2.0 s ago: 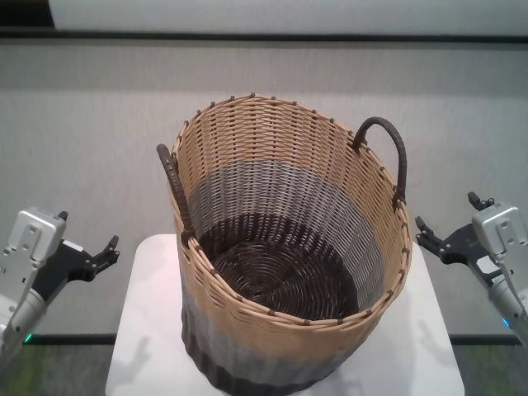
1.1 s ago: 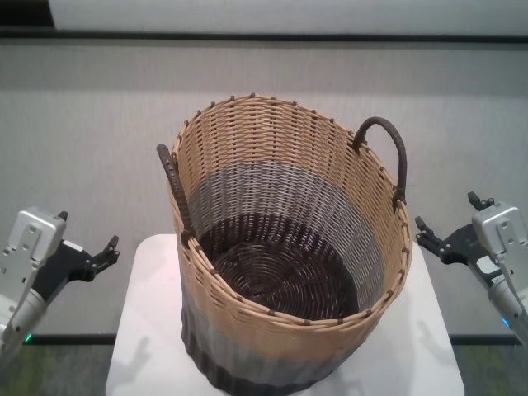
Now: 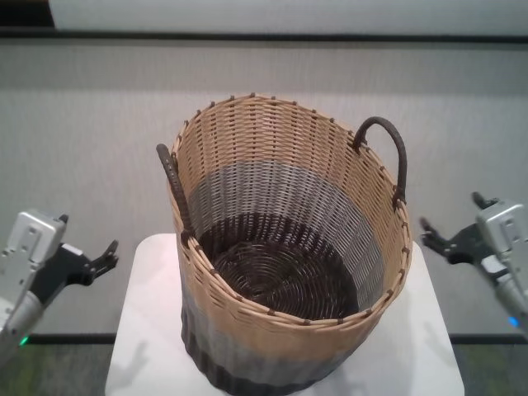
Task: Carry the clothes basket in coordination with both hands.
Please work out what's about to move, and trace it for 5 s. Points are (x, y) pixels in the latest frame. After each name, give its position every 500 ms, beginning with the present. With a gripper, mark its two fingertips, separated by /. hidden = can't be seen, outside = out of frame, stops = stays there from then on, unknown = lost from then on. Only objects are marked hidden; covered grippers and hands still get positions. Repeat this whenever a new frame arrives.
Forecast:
robot's left gripper: (62, 208)/(110, 234) (64, 190)/(110, 221) (68, 165)/(115, 196) (66, 166)/(113, 197) (68, 167)/(115, 198) (68, 168)/(115, 198) (69, 168)/(115, 199) (69, 168)/(115, 199) (69, 167)/(116, 198) (78, 158)/(126, 186) (71, 141)/(121, 164)
robot's right gripper: (433, 223)/(481, 198) (463, 216)/(511, 192) (456, 185)/(502, 169) (420, 172)/(463, 159) (386, 166)/(429, 152) (370, 162)/(411, 148) (361, 158)/(402, 144) stops

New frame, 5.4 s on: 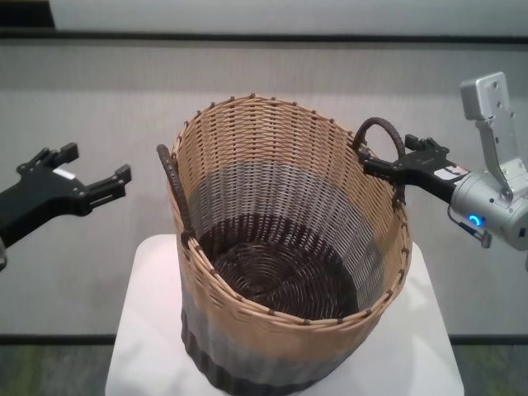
robot's left gripper: (76, 137)/(126, 158) (100, 144)/(147, 163) (118, 160)/(162, 179) (141, 161)/(182, 180) (158, 153)/(198, 174) (167, 148)/(208, 173) (168, 145)/(209, 172) (164, 143)/(206, 170) (165, 143)/(207, 170) (167, 144)/(206, 170) (173, 148)/(201, 166)

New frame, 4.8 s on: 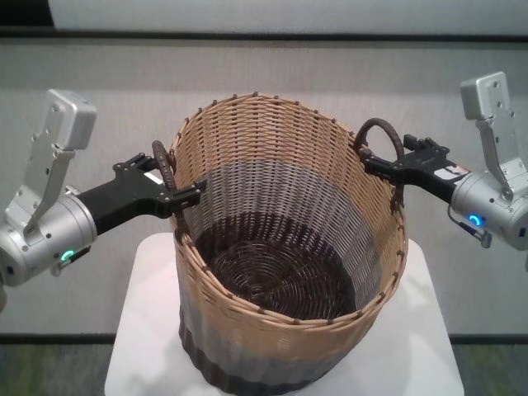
woven wicker laundry basket: (280, 244) (278, 244) (277, 244) (276, 244) (276, 244) (274, 236) (269, 223) (264, 210) (266, 205) stops
robot's left gripper: (170, 146)/(204, 168) (177, 151)/(196, 163) (182, 156)/(187, 160) (182, 158)/(184, 159) (182, 158)/(184, 159) (182, 158)/(184, 159) (179, 144)/(180, 145) (174, 114)/(176, 115) (179, 99)/(181, 100) stops
robot's right gripper: (362, 154)/(399, 142) (368, 151)/(392, 144) (377, 150)/(386, 147) (382, 149)/(384, 149) (382, 149)/(384, 149) (382, 149)/(384, 149) (372, 140)/(374, 139) (358, 116)/(360, 115) (359, 105)/(361, 104) stops

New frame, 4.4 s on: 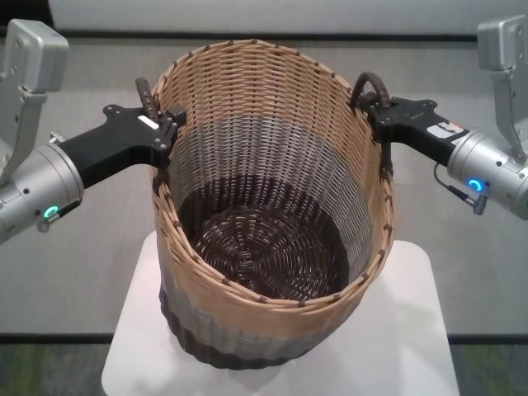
woven wicker laundry basket: (267, 203) (268, 204) (268, 205) (269, 205) (268, 205) (268, 205) (268, 205) (268, 205) (268, 205) (268, 206) (255, 212)
robot's left gripper: (182, 98)/(184, 99) (183, 99)/(184, 100) (182, 99)/(184, 100) (182, 99)/(184, 100) (182, 99)/(184, 100) (182, 99)/(184, 100) (182, 99)/(184, 100) (182, 99)/(184, 100) (182, 99)/(184, 100) (180, 100)/(181, 101) (170, 112)/(171, 112)
robot's right gripper: (360, 101)/(363, 101) (361, 102)/(363, 101) (361, 103)/(363, 102) (361, 103)/(363, 102) (361, 103)/(363, 102) (361, 103)/(363, 102) (361, 103)/(363, 102) (361, 103)/(363, 102) (361, 103)/(363, 102) (357, 103)/(360, 102) (337, 109)/(339, 108)

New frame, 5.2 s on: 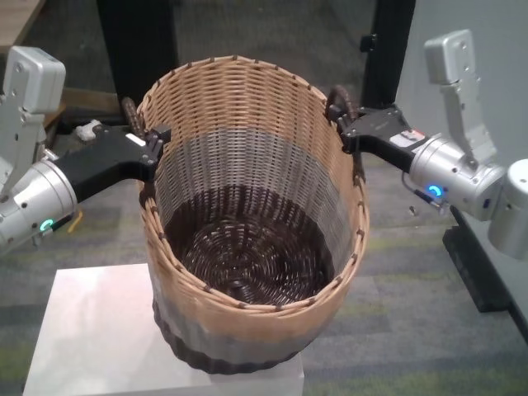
woven wicker laundry basket: (248, 215) (225, 231) (211, 237) (212, 239) (217, 246) (222, 251) (223, 251) (223, 251) (225, 251) (226, 252) (229, 252)
robot's left gripper: (165, 118)/(166, 119) (150, 132)/(152, 133) (141, 138)/(142, 139) (151, 144)/(152, 145) (164, 158)/(166, 159) (168, 166)/(169, 167) (168, 166)/(169, 167) (167, 165)/(169, 167) (165, 161)/(175, 168) (159, 156)/(184, 173) (153, 155)/(189, 179)
robot's right gripper: (324, 116)/(327, 115) (295, 135)/(298, 134) (279, 144)/(281, 143) (275, 152)/(277, 151) (276, 163)/(278, 162) (277, 166)/(279, 165) (277, 165)/(279, 164) (276, 165)/(279, 164) (272, 166)/(281, 163) (264, 168)/(286, 159) (263, 168)/(296, 154)

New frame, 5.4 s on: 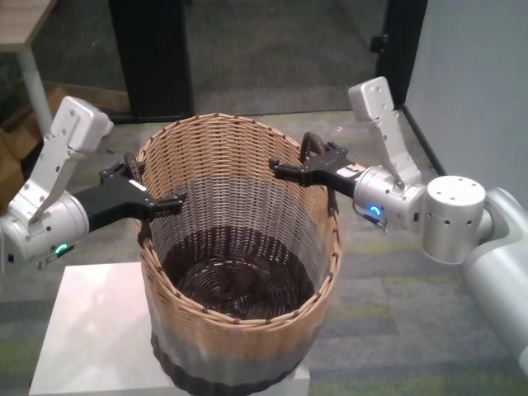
woven wicker laundry basket: (236, 254) (243, 257) (248, 257) (252, 257) (256, 257) stops
robot's left gripper: (147, 159)/(186, 185) (140, 168)/(180, 194) (139, 169)/(178, 196) (142, 170)/(180, 197) (143, 172)/(181, 199) (143, 172)/(181, 200) (143, 173)/(181, 201) (142, 171)/(180, 199) (141, 162)/(179, 193) (138, 144)/(176, 179) (134, 102)/(173, 144)
robot's right gripper: (269, 163)/(305, 147) (270, 166)/(306, 150) (272, 176)/(307, 158) (283, 180)/(318, 159) (294, 182)/(330, 161) (306, 175)/(342, 154) (313, 170)/(350, 150) (319, 161)/(356, 141) (329, 142)/(367, 123) (335, 122)/(374, 105) (337, 104)/(378, 88)

